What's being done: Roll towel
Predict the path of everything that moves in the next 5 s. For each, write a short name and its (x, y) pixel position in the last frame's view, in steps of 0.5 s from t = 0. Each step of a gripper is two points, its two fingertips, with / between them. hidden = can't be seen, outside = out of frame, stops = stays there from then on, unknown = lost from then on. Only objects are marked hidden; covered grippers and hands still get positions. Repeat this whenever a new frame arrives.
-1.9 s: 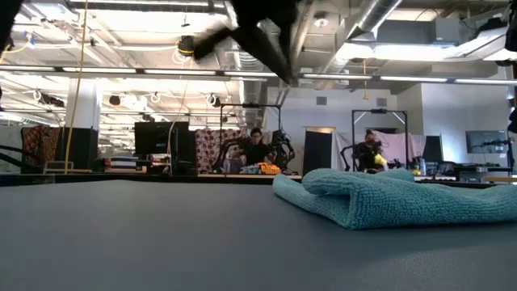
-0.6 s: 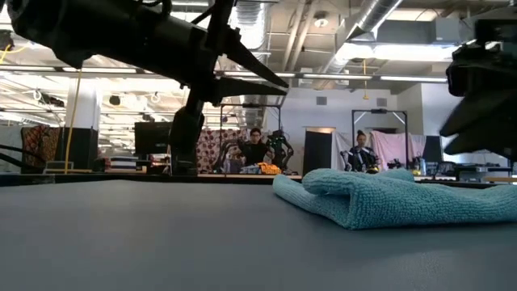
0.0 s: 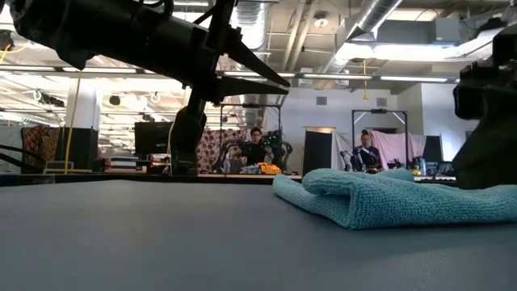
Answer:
teal towel: (404, 200) (399, 200) (399, 200) (416, 203) (433, 206) (441, 205) (446, 203) (447, 201) (448, 200) (453, 200) (453, 199)
robot's right gripper: (454, 159)/(457, 179) (440, 169)/(443, 191) (441, 184)/(441, 188) outside outside outside outside outside (513, 190)/(515, 208) outside outside

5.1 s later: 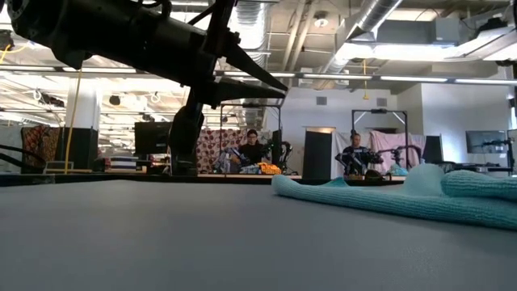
teal towel: (452, 199) (452, 199) (452, 199) (452, 199) (381, 196) (325, 193) stops
robot's left gripper: (287, 75)/(288, 73) (286, 77)/(287, 74) (291, 43)/(291, 41) (292, 20)/(293, 18) (287, 9)/(288, 7) (283, 2)/outside (269, 23)/(270, 20) (259, 107)/(260, 105) (252, 86)/(254, 85) (244, 97)/(246, 96) (243, 98)/(244, 98)
robot's right gripper: outside (489, 90)/(491, 117) (418, 124)/(419, 125) (372, 188)/(372, 188) (312, 193)/(313, 194) (267, 179)/(268, 180) (306, 140)/(308, 142) (393, 133)/(394, 134) (442, 180)/(442, 179) (383, 158)/(384, 158) (412, 191)/(412, 191)

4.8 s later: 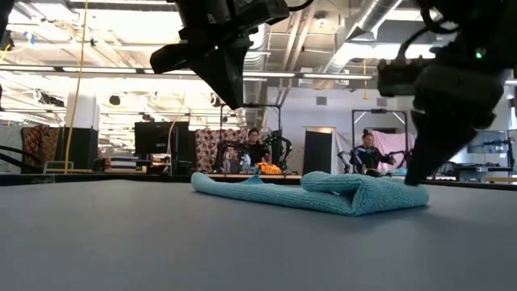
teal towel: (325, 193) (325, 193) (325, 193) (326, 193) (327, 192) (343, 191) (349, 192) stops
robot's left gripper: (244, 95)/(246, 95) (233, 133)/(234, 133) (214, 158)/(215, 158) (217, 178)/(218, 178) (233, 178)/(234, 178) (282, 181)/(283, 180) (304, 158)/(305, 158) (336, 101)/(337, 100) outside (266, 2)/outside (250, 57)/(251, 54)
robot's right gripper: (406, 181)/(406, 181) (398, 182)/(399, 183) (396, 145)/(397, 146) (400, 103)/(401, 104) (406, 99)/(406, 100) (413, 107)/(413, 108) (421, 116)/(421, 117) (428, 95)/(429, 97) (469, 21)/(468, 26) outside (416, 35)/(417, 40)

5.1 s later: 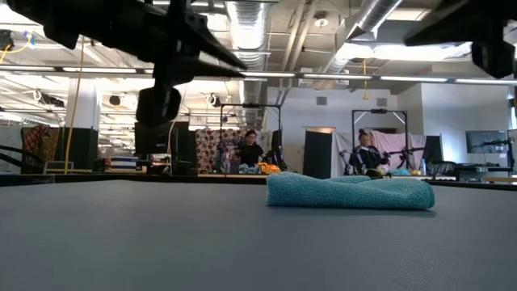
robot's left gripper: (248, 58)/(249, 55) (236, 46)/(236, 42) (241, 54)/(242, 50) (219, 89)/(219, 86) (205, 139)/(202, 140) (261, 129)/(260, 132) (270, 123)/(269, 125) (254, 157)/(253, 158) (234, 177)/(221, 185) (272, 133)/(239, 158) (302, 132)/(282, 159)
robot's right gripper: (406, 36)/(407, 41) (369, 103)/(377, 127) (425, 129)/(430, 169) (423, 107)/(414, 130) (416, 129)/(393, 132) (430, 188)/(405, 173) (419, 188)/(399, 174) (414, 187)/(398, 175) (412, 186)/(397, 175) (402, 186)/(391, 175) (388, 178)/(380, 170)

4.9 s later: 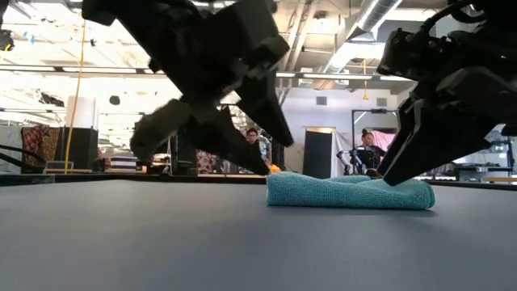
teal towel: (349, 192) (350, 191) (350, 191) (349, 192) (350, 192) (353, 192) (356, 193) (368, 193) (352, 183) (346, 187) (337, 187)
robot's left gripper: (296, 124)/(276, 150) (311, 149)/(298, 175) (310, 154)/(298, 179) (306, 157)/(295, 181) (290, 169)/(285, 188) (293, 177)/(292, 179) (267, 202)/(267, 202) (272, 200)/(272, 200) (267, 176)/(267, 176) (260, 186)/(260, 186) (257, 188)/(257, 188)
robot's right gripper: (386, 179)/(380, 172) (415, 179)/(395, 169) (407, 196)/(392, 181) (409, 215)/(394, 194) (420, 214)/(412, 205) (421, 214)/(419, 211) (433, 212)/(432, 211) (450, 208)/(450, 208) (428, 189)/(427, 189) (422, 189)/(422, 190) (407, 178)/(405, 182)

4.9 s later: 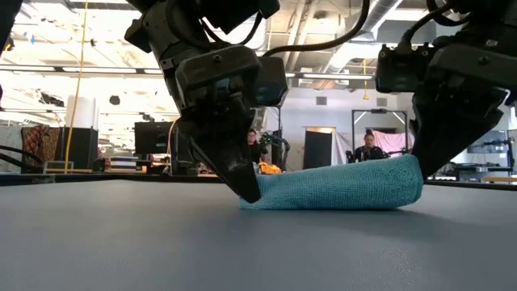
robot's left gripper: (257, 188)/(257, 188) (259, 187)/(259, 187) (274, 180)/(274, 180) (275, 177)/(275, 177) (289, 168)/(289, 168) (288, 169)/(288, 169) (274, 159)/(276, 156) (290, 99)/(286, 101) (332, 115)/(322, 129) (309, 149)/(297, 168) (300, 169)/(289, 191)
robot's right gripper: (408, 183)/(407, 186) (396, 100)/(389, 111) (396, 143)/(382, 144) (384, 198)/(374, 190) (389, 203)/(378, 193) (397, 212)/(386, 202) stops

